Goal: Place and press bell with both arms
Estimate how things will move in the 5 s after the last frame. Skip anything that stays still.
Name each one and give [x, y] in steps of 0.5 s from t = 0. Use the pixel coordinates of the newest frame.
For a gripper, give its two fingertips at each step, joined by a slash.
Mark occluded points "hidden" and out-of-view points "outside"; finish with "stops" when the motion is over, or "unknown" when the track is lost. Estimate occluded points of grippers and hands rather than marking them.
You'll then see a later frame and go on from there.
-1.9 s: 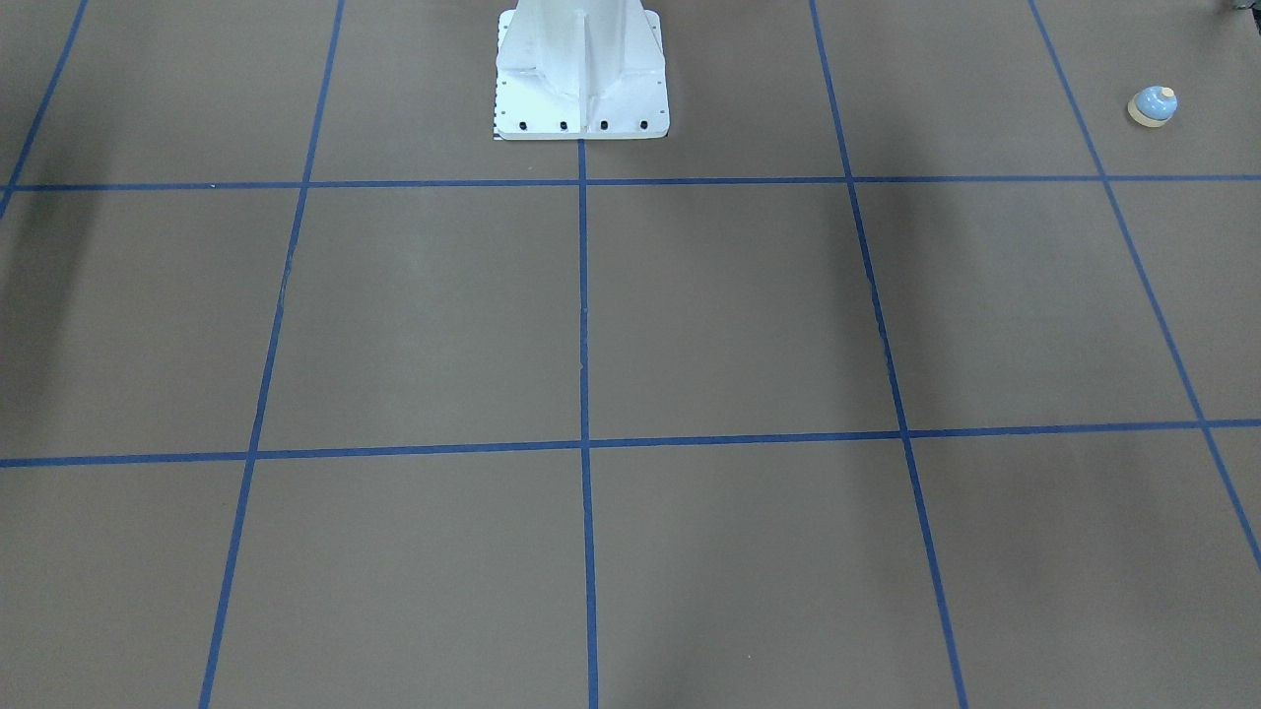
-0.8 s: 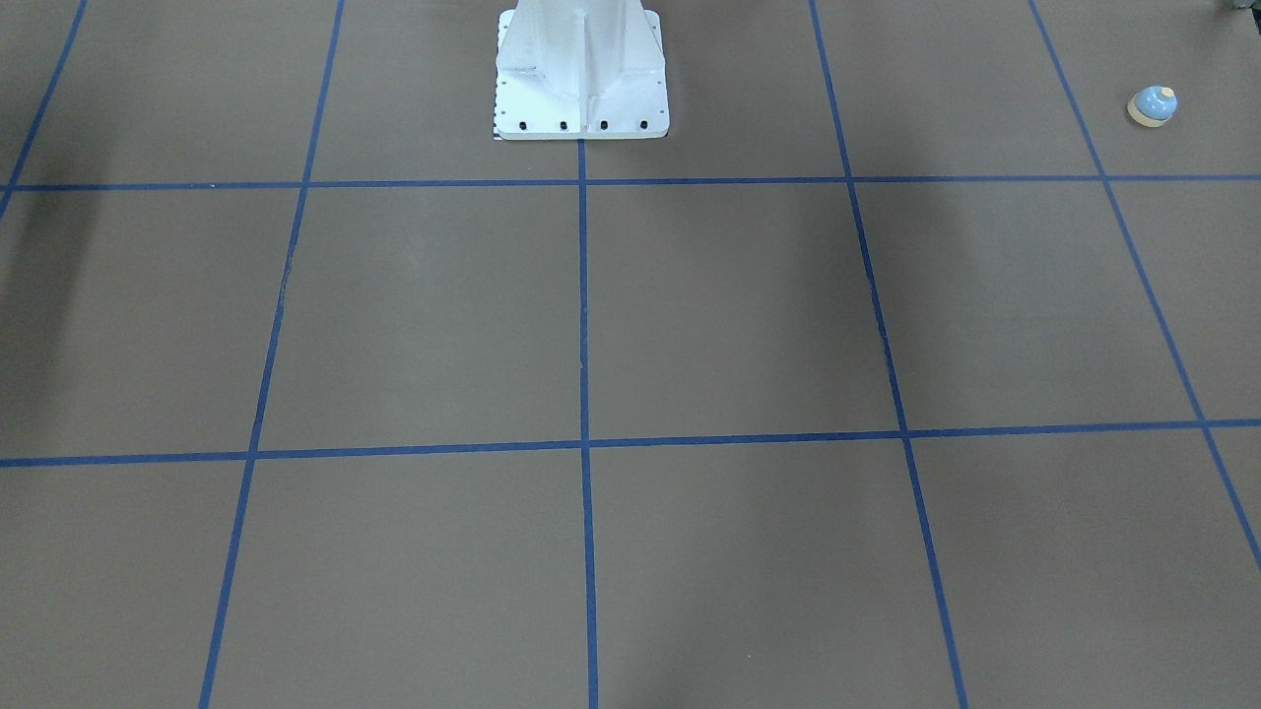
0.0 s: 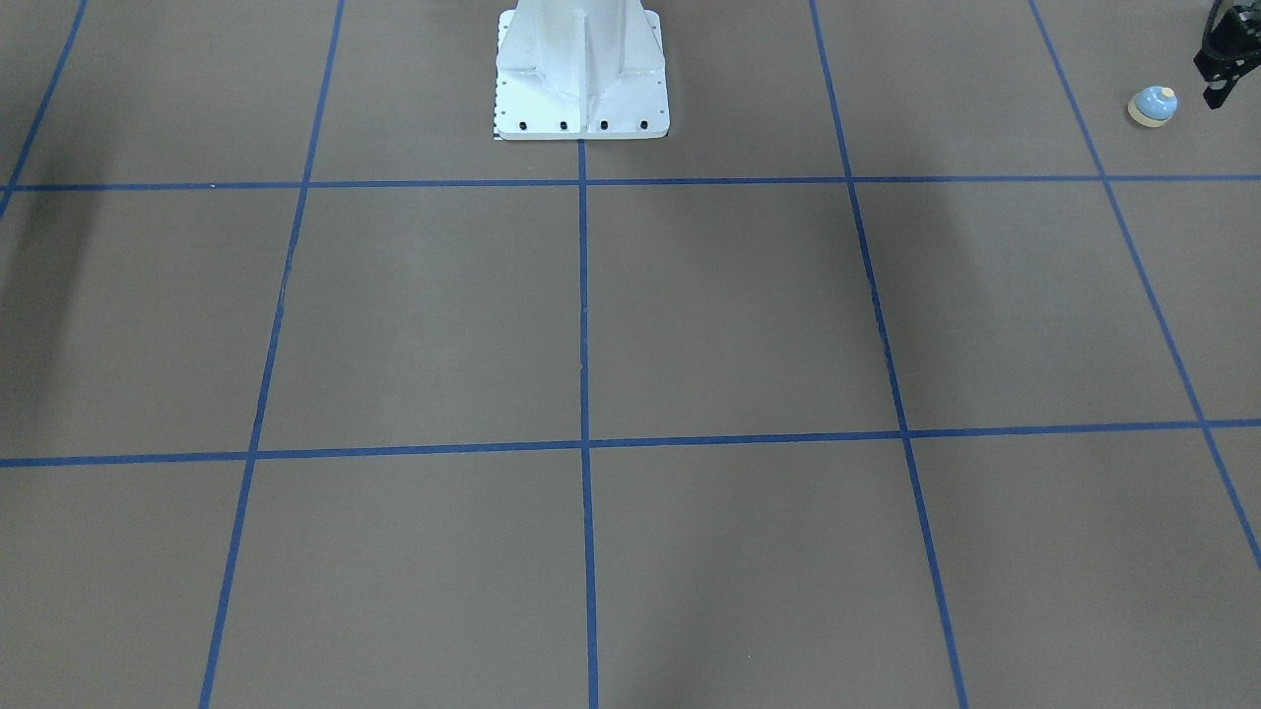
robot's left gripper: outside/[1216, 102] [1209, 64]/[1122, 106] [1111, 54]/[1058, 117] [1072, 39]/[1056, 104] [1070, 71]/[1074, 126] [1107, 76]/[1121, 124] [1121, 83]/[1139, 127] [1130, 90]/[1146, 133] [1143, 93]/[1160, 136] [1150, 92]/[1167, 135] [1158, 92]/[1176, 134]

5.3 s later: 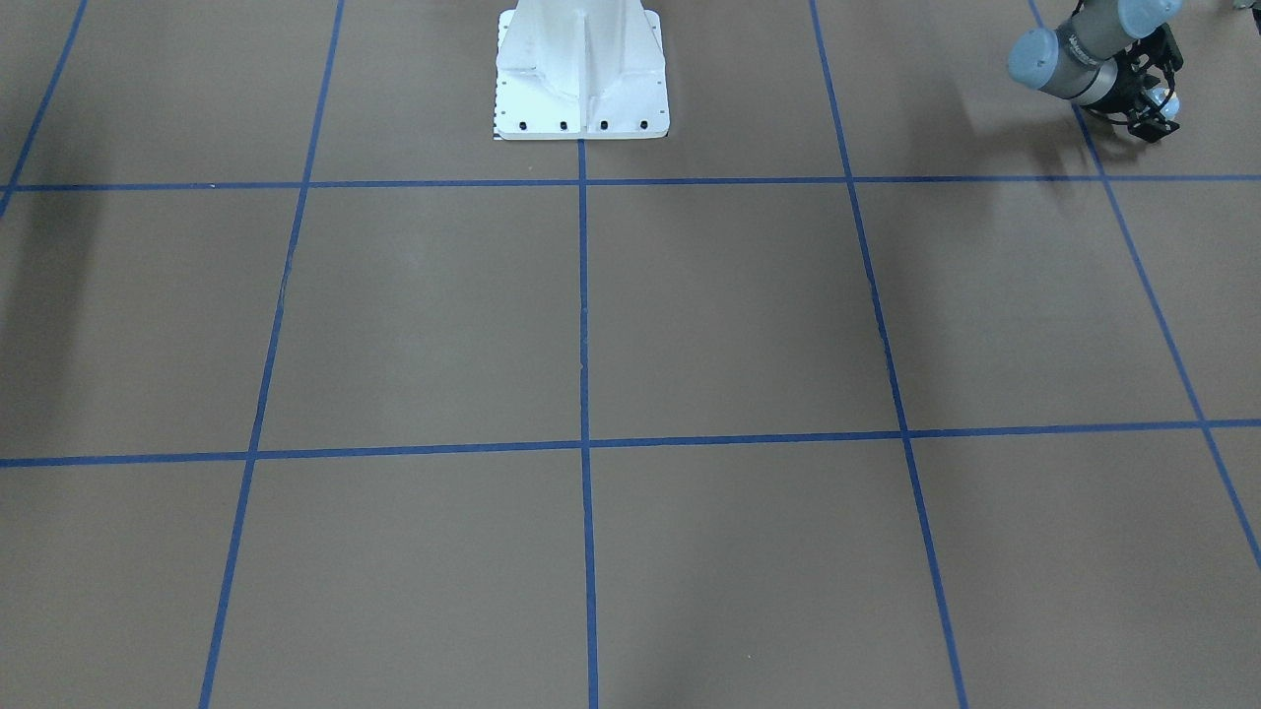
light blue bell: [1157, 106] [1167, 100] [1163, 91] [1132, 76] [1101, 61] [1048, 90] [959, 191] [841, 267] [722, 343] [654, 383] [596, 418]
robot's left gripper: [1157, 90]/[1174, 132] [1160, 91]/[1173, 121] [1185, 78]/[1195, 109] [1163, 41]/[1166, 78] [1124, 10]/[1118, 51] [1050, 76]/[1034, 116] [976, 180]/[946, 217] [883, 254]/[833, 278] [752, 353]/[699, 357] [669, 410]/[616, 407] [618, 433]/[568, 427]

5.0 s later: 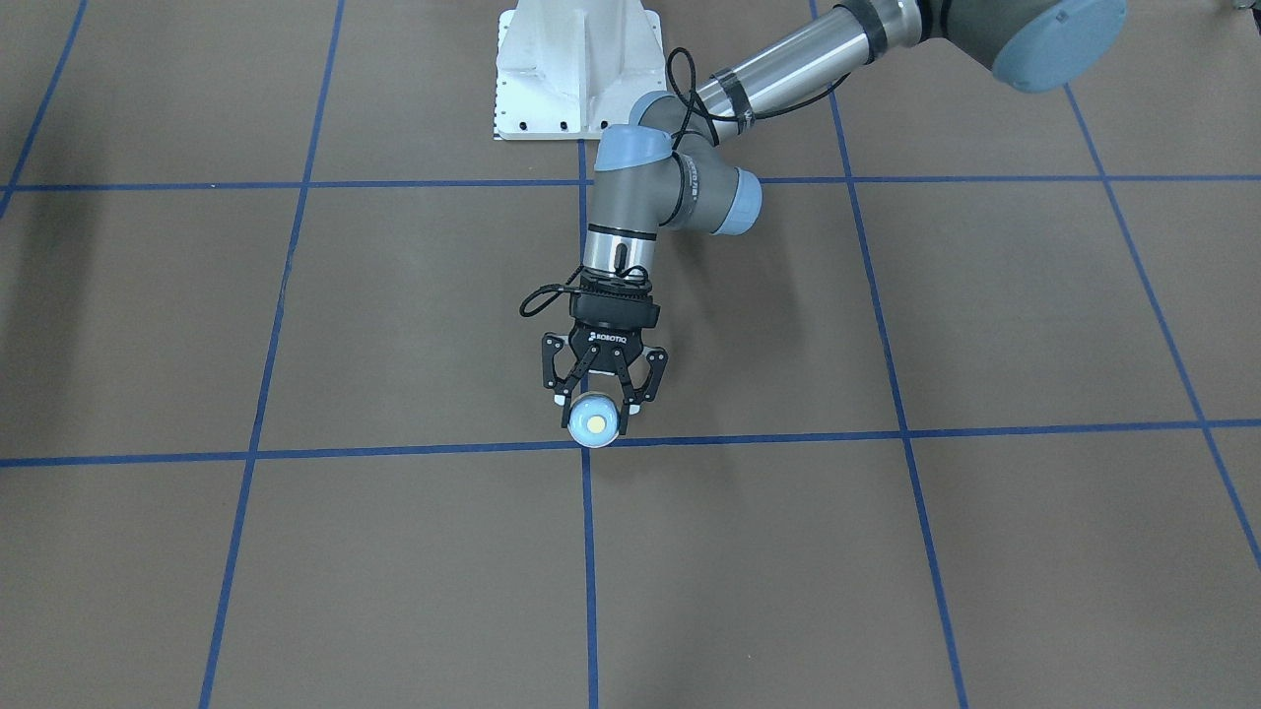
robot's left gripper: [617, 434]/[566, 428] [617, 446]/[566, 441] [608, 446]/[558, 441] [605, 442]/[551, 437] [595, 431]/[521, 420] [637, 475]/[554, 461] [793, 522]/[706, 507] [1044, 522]/[955, 498] outside/[1194, 416] outside outside
robot's right gripper: outside outside outside outside outside outside outside [43, 355]/outside [279, 363]/[196, 363] [441, 385]/[398, 379] [529, 388]/[529, 388]

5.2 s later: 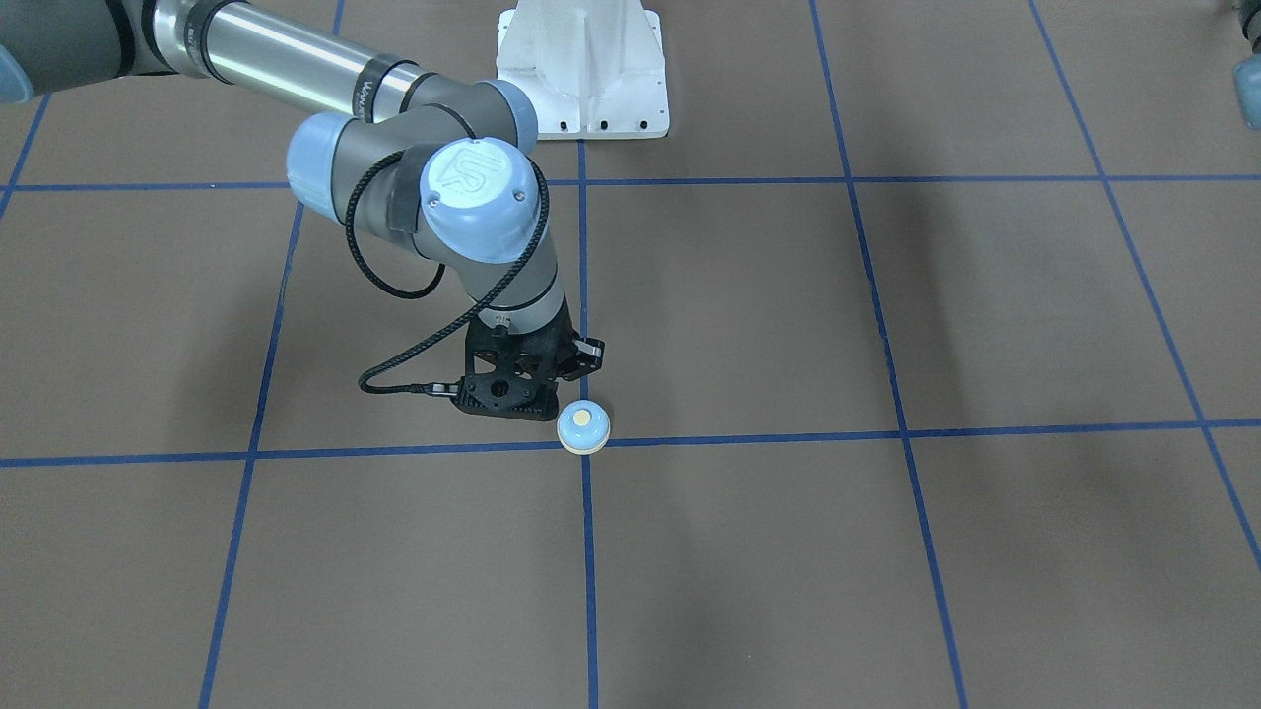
robot's right gripper: [552, 392]/[552, 392] [581, 413]/[581, 413] [590, 430]/[590, 430] [586, 432]/[586, 432] [582, 433]/[582, 433] [581, 433]/[581, 433] [590, 422]/[589, 422] [488, 366]/[423, 362] [232, 334]/[141, 341] [18, 300]/outside outside

